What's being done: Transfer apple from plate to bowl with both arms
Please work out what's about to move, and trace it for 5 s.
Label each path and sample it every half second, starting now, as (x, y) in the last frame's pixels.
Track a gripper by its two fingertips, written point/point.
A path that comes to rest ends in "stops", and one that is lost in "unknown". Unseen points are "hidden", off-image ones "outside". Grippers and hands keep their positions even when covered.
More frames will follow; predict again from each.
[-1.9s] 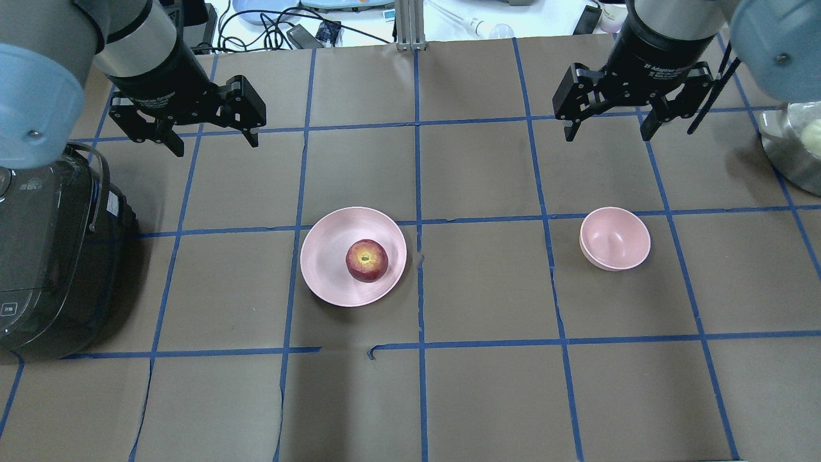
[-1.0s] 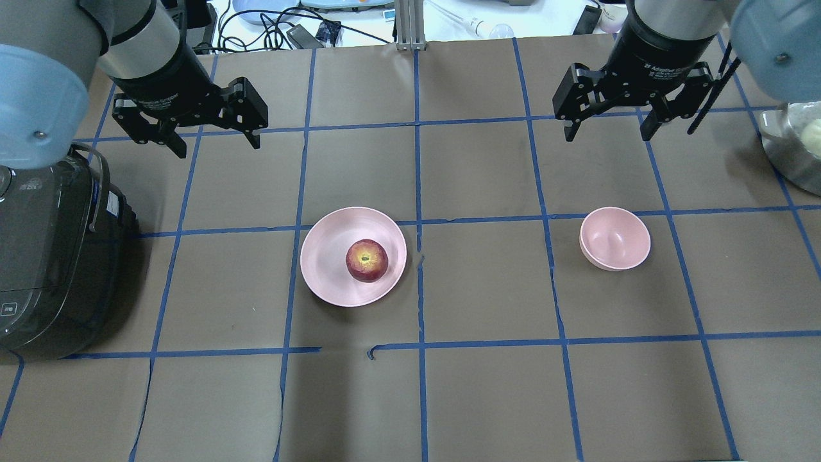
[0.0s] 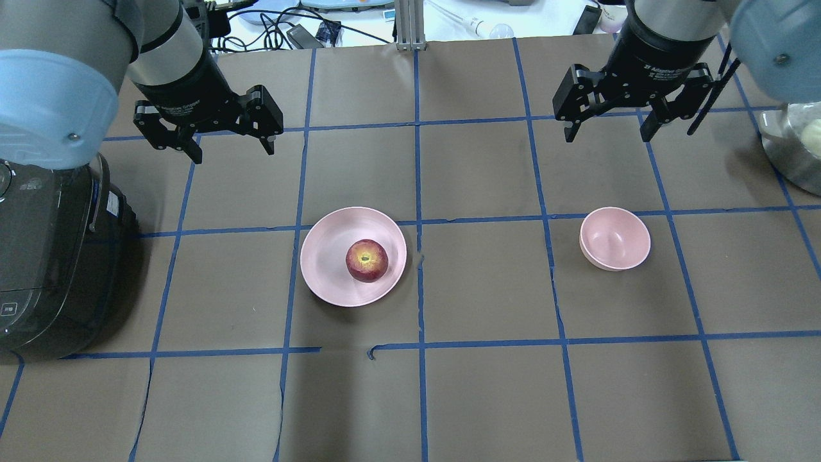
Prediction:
small pink bowl: (614, 239) (614, 239) (614, 239) (614, 239) (614, 239) (614, 239) (614, 239) (617, 240) (619, 241) (616, 239) (566, 240)
robot's left gripper: (203, 158)/(270, 149) (200, 152)/(267, 144) (193, 147)/(261, 139) (235, 174)/(298, 166) (311, 213)/(364, 200) (342, 242)/(390, 229) (348, 251)/(394, 239) (349, 257)/(394, 246) (349, 258)/(394, 248) (351, 260)/(393, 251) (353, 254)/(389, 248)
robot's right gripper: (571, 135)/(641, 135) (570, 134)/(640, 135) (570, 135)/(640, 135) (570, 135)/(641, 135) (570, 137)/(639, 138) (559, 174)/(620, 175) (552, 215)/(600, 213) (569, 237)/(601, 235) (586, 242)/(593, 241) (586, 238)/(587, 238) (538, 234)/(539, 234)

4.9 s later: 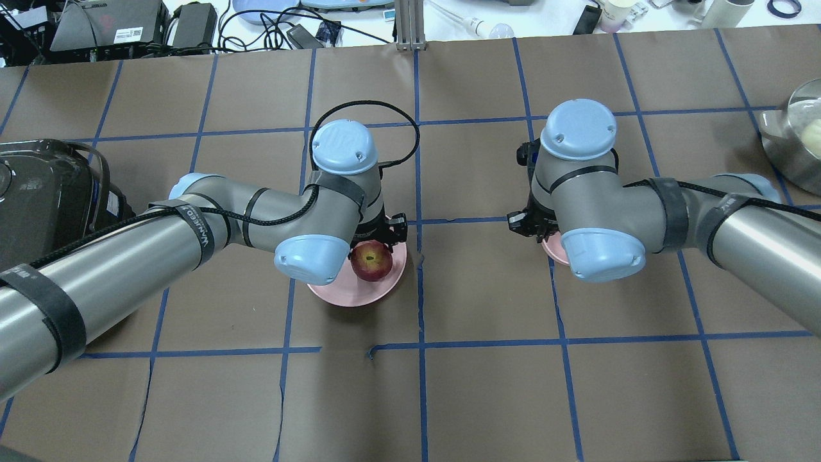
red apple: (371, 261) (367, 254) (346, 242) (339, 234) (370, 230) (421, 232) (476, 237) (498, 249) stops
small pink bowl: (573, 237) (530, 250) (510, 253) (497, 252) stops
robot's left gripper: (353, 255)/(389, 249) (351, 250)/(387, 244) (326, 233)/(363, 229) (320, 226)/(358, 221) (348, 224)/(386, 215) (403, 228)/(441, 213) (462, 235)/(497, 214) (477, 249)/(511, 229) (472, 254)/(505, 234) (464, 249)/(507, 224) (385, 218)/(433, 202)
robot's right gripper: (546, 234)/(548, 233) (498, 246)/(499, 246) (472, 249)/(474, 249) (461, 236)/(481, 237) (477, 179)/(532, 184) (550, 136)/(617, 141) (596, 113)/(668, 116) stops

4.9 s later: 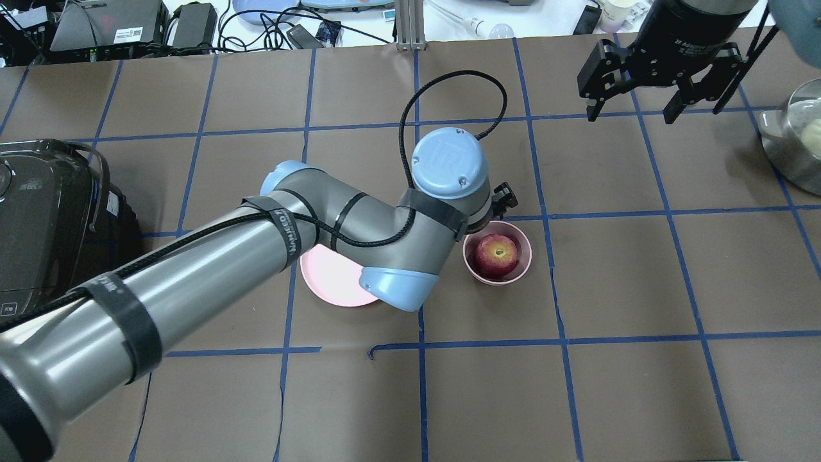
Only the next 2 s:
robot's left gripper: (405, 222)/(452, 204) (254, 186)/(311, 177) (157, 127)/(228, 117) (155, 136)/(226, 129) (156, 130)/(226, 126)

